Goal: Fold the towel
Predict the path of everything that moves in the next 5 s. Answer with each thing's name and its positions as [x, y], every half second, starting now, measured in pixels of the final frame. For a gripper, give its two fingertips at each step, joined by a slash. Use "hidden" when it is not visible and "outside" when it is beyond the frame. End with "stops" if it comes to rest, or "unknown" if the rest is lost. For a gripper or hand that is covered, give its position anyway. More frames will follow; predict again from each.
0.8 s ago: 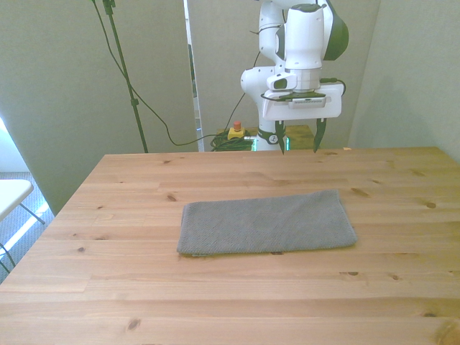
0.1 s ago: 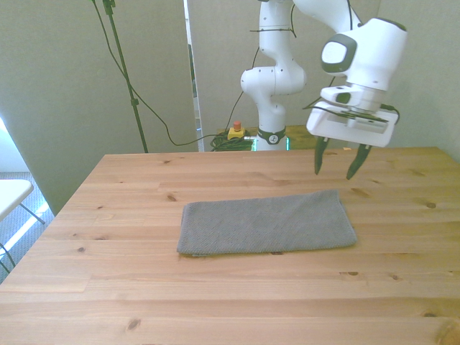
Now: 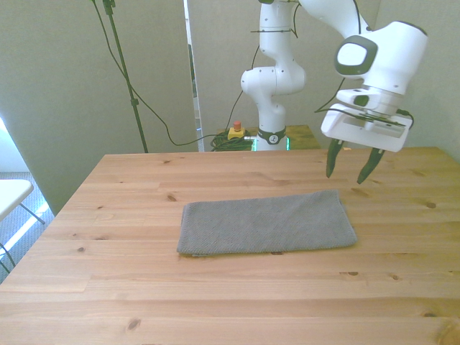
gray towel: [267, 224] [267, 224] [266, 224] [266, 224] [266, 225] [266, 225] [265, 226] [265, 224] [248, 219] [233, 218] [225, 219]
gripper: [329, 174]/[357, 180] [357, 196]/[381, 207] [330, 198]/[351, 215] [320, 200]/[341, 217] [322, 205]/[344, 222] [327, 213]/[339, 222] [331, 217]/[333, 219] [332, 213]/[332, 213] [294, 181]/[294, 181] [235, 175]/[235, 175] [214, 186]/[214, 186]

